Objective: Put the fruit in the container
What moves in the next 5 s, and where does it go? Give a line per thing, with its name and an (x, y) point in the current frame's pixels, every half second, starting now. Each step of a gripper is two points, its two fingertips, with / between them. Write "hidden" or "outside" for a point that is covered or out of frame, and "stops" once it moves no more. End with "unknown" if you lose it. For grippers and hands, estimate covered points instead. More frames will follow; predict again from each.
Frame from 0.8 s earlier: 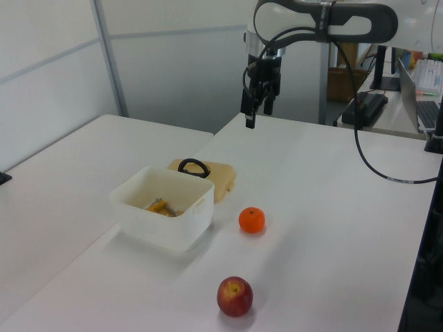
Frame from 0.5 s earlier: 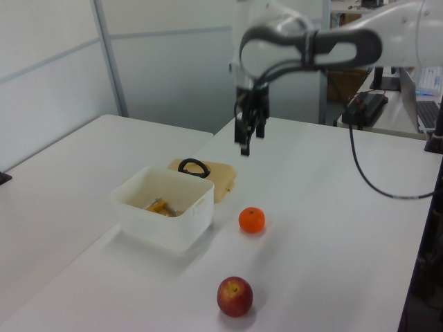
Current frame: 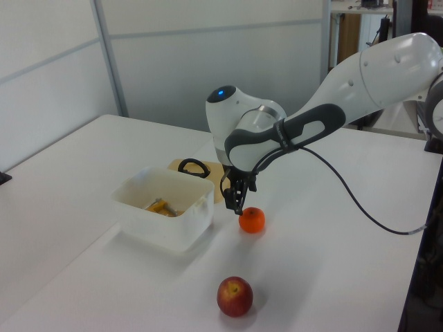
orange: (252, 220) (255, 218) (253, 213) (231, 163) (190, 178) (190, 194) (190, 207) stops
red apple: (235, 297) (235, 297) (235, 297) (235, 297) (235, 297) (235, 297) (235, 297) (235, 297) (235, 296) (235, 293) (221, 257)
gripper: (253, 192)/(240, 214) (258, 204)/(247, 227) (257, 205)/(248, 225) (236, 160)/(219, 173) (199, 174)/(178, 184) (194, 171)/(167, 182) (215, 190)/(191, 209) (229, 237)/(208, 264) (237, 268)/(219, 299) (243, 276)/(227, 307) (231, 256)/(214, 282)

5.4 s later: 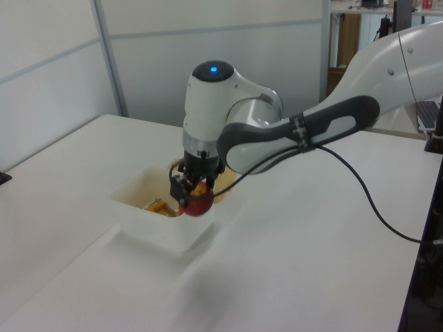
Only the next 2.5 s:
red apple: (197, 199) (184, 178) (181, 210) (174, 223) stops
gripper: (208, 190)/(184, 206) (197, 172)/(172, 182) (199, 170)/(170, 180) (230, 169)/(209, 187) (260, 148)/(244, 167) (261, 143)/(245, 163)

